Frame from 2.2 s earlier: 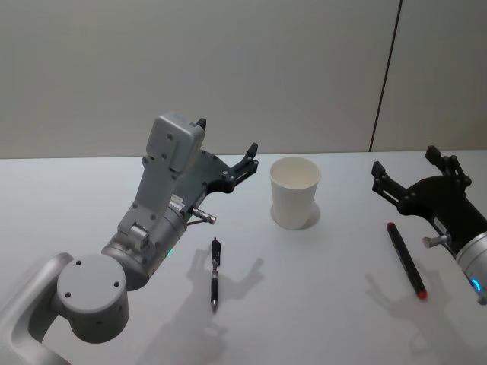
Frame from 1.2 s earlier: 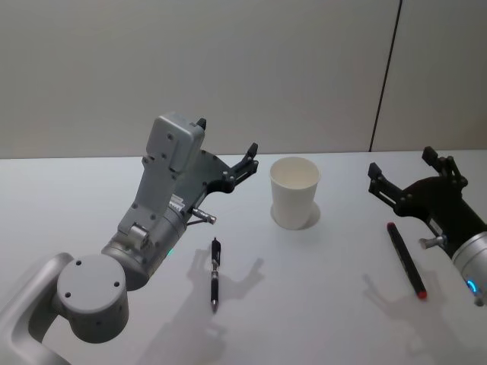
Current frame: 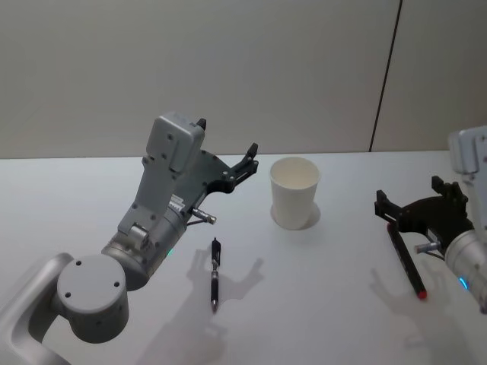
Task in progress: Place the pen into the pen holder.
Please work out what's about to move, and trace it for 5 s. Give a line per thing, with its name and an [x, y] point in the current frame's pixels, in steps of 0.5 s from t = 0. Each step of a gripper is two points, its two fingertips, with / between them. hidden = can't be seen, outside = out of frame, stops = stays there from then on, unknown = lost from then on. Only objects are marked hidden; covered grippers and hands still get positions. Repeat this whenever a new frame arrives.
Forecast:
robot's right gripper: [378, 197]/[430, 182] [385, 207]/[436, 194] [383, 210]/[432, 199] [378, 212]/[426, 201] [378, 216]/[424, 207] [377, 220]/[423, 213] [376, 226]/[421, 221] [375, 230]/[419, 226] [382, 232]/[408, 230] [388, 235]/[397, 235] [385, 231]/[393, 230]

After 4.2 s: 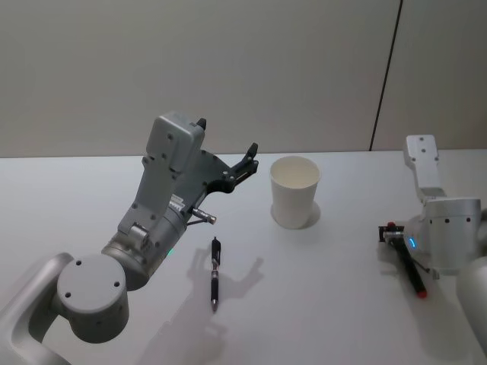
black marker with red ends: [406, 260] [402, 258] [398, 246] [396, 216] [389, 183] [375, 150] [353, 131] [331, 119] [319, 121] [309, 125] [303, 132]
robot's right gripper: [386, 234]/[403, 233] [387, 235]/[396, 235] [384, 222]/[392, 222] [383, 189]/[392, 188] [377, 152]/[386, 151] [363, 118]/[372, 116] [337, 93]/[346, 90] [317, 89]/[326, 85] [305, 91]/[314, 88] [296, 96]/[304, 93] [289, 103]/[297, 100]

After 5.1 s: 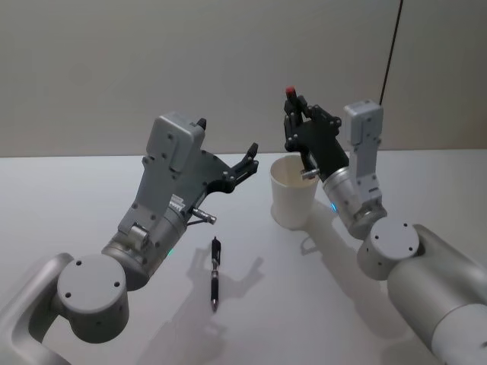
black marker with red ends: [301, 133] [294, 169] [289, 178] [285, 185] stops
robot's right gripper: [288, 105]/[296, 102] [283, 110]/[296, 106] [274, 115]/[306, 103] [277, 116]/[320, 102] [305, 120]/[348, 107] [341, 126]/[387, 112] [372, 134]/[420, 119] [396, 147]/[445, 132] [413, 158]/[463, 141] [418, 161]/[469, 145] [420, 163]/[470, 146]

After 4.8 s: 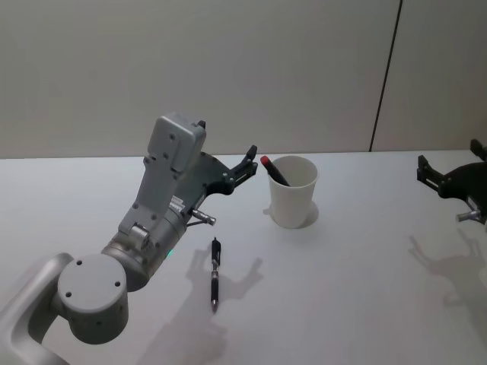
robot's left gripper: [201, 130]/[250, 155] [190, 144]/[239, 166] [174, 179]/[222, 195] [168, 213]/[215, 225] [168, 236]/[215, 246] [175, 251]/[219, 261] [180, 261]/[224, 273] [186, 268]/[229, 281] [190, 271]/[232, 285] [199, 277]/[230, 287] [212, 290]/[223, 293]

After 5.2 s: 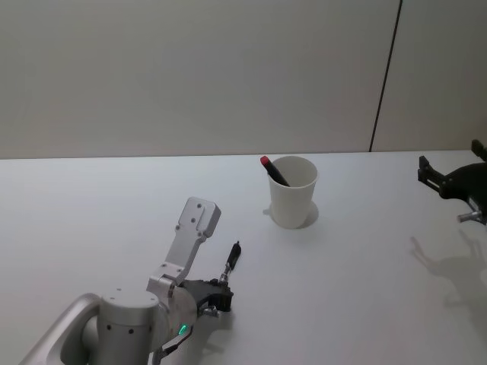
black and silver ballpoint pen: [225, 275] [215, 256] [204, 238] [199, 202] [217, 164] [249, 152] [280, 144] [309, 143] [331, 142] [346, 154] [360, 169]
robot's left gripper: [214, 292]/[221, 294] [208, 286]/[215, 288] [193, 259]/[200, 261] [185, 224]/[193, 227] [200, 189]/[207, 193] [228, 170]/[235, 174] [257, 167]/[264, 172] [286, 165]/[292, 170] [307, 161]/[312, 167] [325, 174]/[330, 180] [338, 194]/[343, 200]

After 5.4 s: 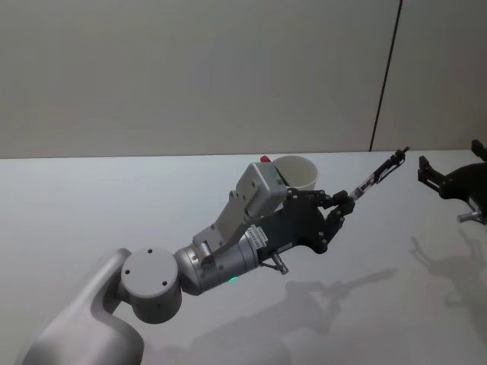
robot's right gripper: [421, 163]/[471, 146] [419, 164]/[470, 146] [419, 174]/[467, 155] [417, 187]/[461, 169] [414, 200]/[451, 183] [414, 207]/[444, 191] [414, 206]/[438, 192] [403, 203]/[424, 191] [391, 193]/[412, 185] [380, 184]/[401, 179] [374, 181]/[394, 179]

